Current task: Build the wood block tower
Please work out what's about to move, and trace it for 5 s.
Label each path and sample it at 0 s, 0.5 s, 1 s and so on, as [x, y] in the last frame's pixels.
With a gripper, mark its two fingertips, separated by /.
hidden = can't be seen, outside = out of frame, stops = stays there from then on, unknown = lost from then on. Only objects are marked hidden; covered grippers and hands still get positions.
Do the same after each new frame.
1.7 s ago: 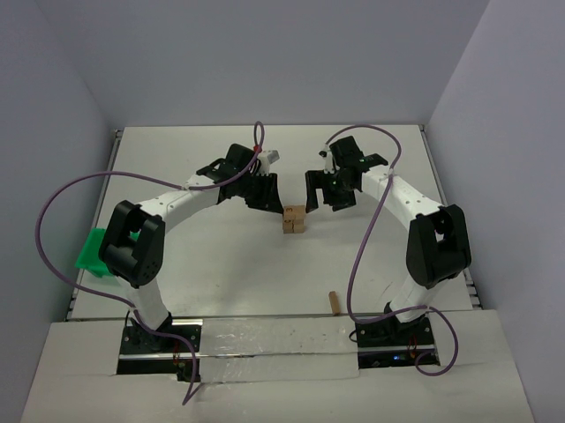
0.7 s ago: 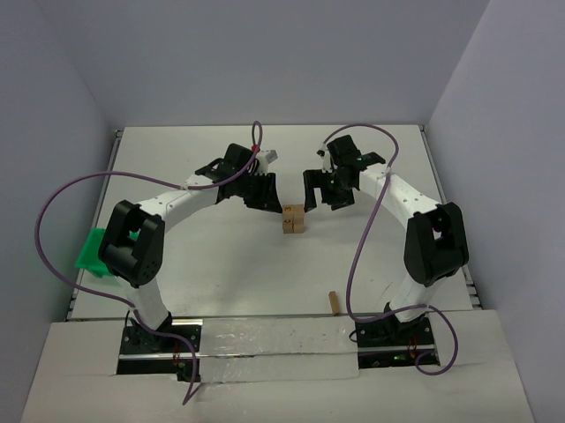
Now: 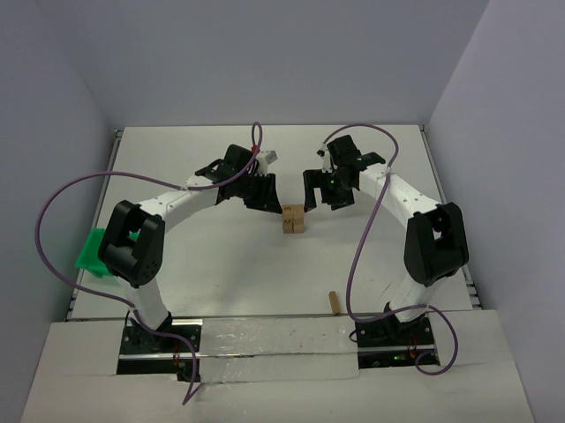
brown wooden roof block: [335, 302] [335, 302] [335, 302] [335, 302] [335, 302] [335, 302] [335, 302] [335, 302] [336, 303] [339, 305] [324, 247]
robot's left gripper: [274, 210]/[282, 211] [273, 210]/[280, 211] [267, 210]/[275, 211] [227, 201]/[242, 202] [210, 198]/[230, 198] [205, 200]/[225, 200] [201, 190]/[221, 189] [197, 193]/[217, 190] [189, 193]/[208, 189] [189, 194]/[208, 190] [193, 185]/[211, 190]
robot's right gripper: [305, 210]/[331, 208] [305, 211]/[331, 208] [310, 208]/[336, 206] [345, 227]/[370, 220] [335, 240]/[359, 238] [321, 280]/[345, 275] [323, 301]/[350, 295] [331, 293]/[349, 290] [331, 296]/[343, 295] [335, 306]/[340, 305] [321, 247]/[325, 247]

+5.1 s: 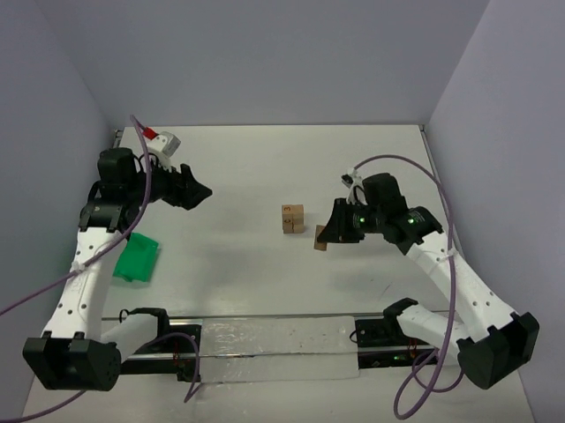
brown wooden roof block: [321, 238] [299, 220] [291, 219] [290, 223] [290, 237] [289, 249] hidden hidden hidden hidden hidden
robot's left gripper: [194, 181]/[212, 191] [260, 200]/[266, 228] [279, 208]/[281, 237] [282, 207]/[283, 237] [279, 212]/[275, 242] [287, 260]/[270, 282] [293, 276]/[275, 291] [293, 277]/[276, 291] [296, 280]/[280, 291] [296, 281]/[282, 292] [293, 284]/[284, 291]
robot's right gripper: [318, 238]/[322, 238] [295, 219]/[296, 219] [288, 219]/[289, 220] [286, 222]/[287, 222] [287, 237]/[287, 237] [286, 255]/[285, 255] [283, 269]/[283, 270] [282, 277]/[282, 279] stops

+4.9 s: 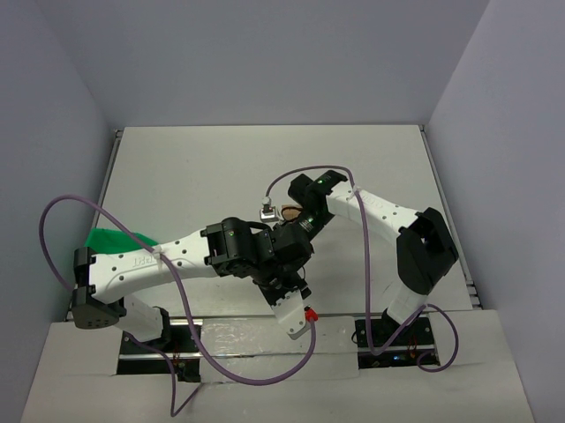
robot's left gripper: [293, 284]/[284, 291] [296, 286]/[287, 293] [281, 281]/[274, 290] [280, 200]/[279, 210] [296, 201]/[295, 210] [304, 193]/[303, 201] [307, 197]/[307, 205] [307, 198]/[308, 206] [303, 204]/[304, 212] stops
robot's right gripper: [281, 280]/[282, 281] [279, 279]/[284, 280] [293, 226]/[296, 230] [339, 193]/[349, 191] [357, 177]/[374, 182] stops

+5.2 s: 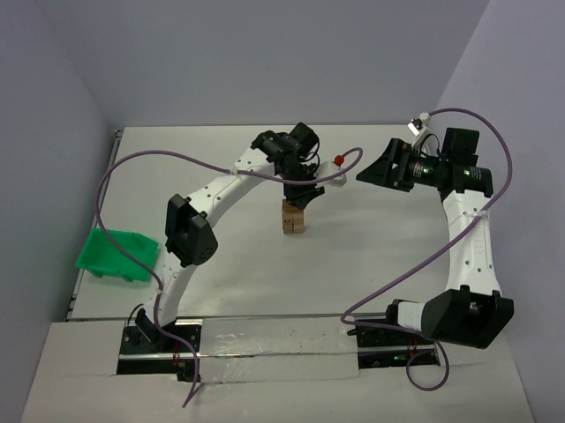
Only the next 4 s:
robot's left gripper: [303, 201]/[304, 209] [303, 201]/[303, 209] [302, 202]/[303, 210] [301, 202]/[302, 210] [301, 204]/[302, 211] [301, 204]/[302, 211] [301, 201]/[302, 214] [302, 194]/[304, 219] [281, 159]/[292, 186]

